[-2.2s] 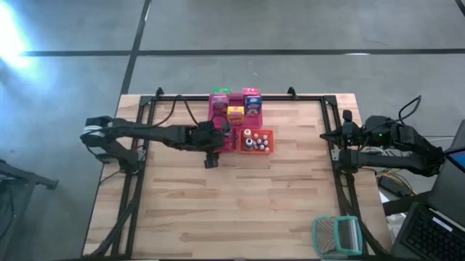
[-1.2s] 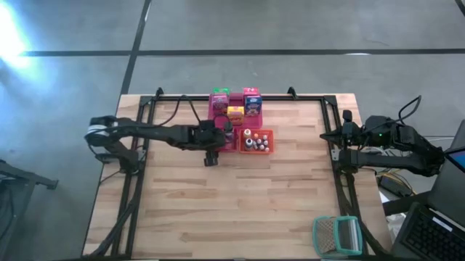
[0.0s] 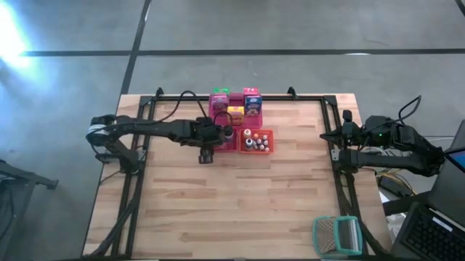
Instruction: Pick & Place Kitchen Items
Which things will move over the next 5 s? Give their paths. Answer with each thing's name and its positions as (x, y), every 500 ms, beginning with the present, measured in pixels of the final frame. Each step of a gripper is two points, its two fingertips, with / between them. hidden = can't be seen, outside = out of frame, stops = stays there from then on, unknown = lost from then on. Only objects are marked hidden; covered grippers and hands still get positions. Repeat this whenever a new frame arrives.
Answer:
robot's left gripper: (213, 136)/(213, 147) (211, 137)/(210, 148) (212, 134)/(212, 148) (205, 132)/(207, 146) (192, 140)/(193, 150) (199, 145)/(199, 145) (205, 147)/(205, 147) (208, 143)/(208, 143) (197, 129)/(197, 130) (190, 137)/(190, 139) (182, 151)/(182, 152)

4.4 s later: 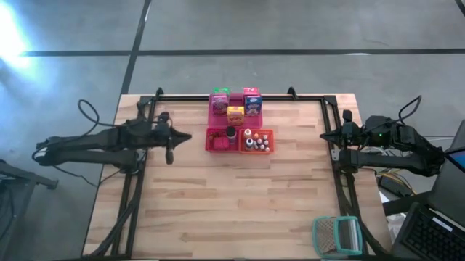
robot's left gripper: (191, 134)/(192, 135) (183, 150)/(182, 151) (181, 154)/(181, 155) (184, 155)/(184, 156) stops
robot's right gripper: (319, 137)/(319, 137) (319, 137)/(319, 137) (319, 137)/(319, 137) (319, 137)/(319, 137) (319, 137)/(319, 137) (319, 137)/(319, 137) (319, 137)/(319, 137) (317, 129)/(317, 129) (301, 139)/(301, 139) (299, 143)/(299, 143) (298, 147)/(298, 147)

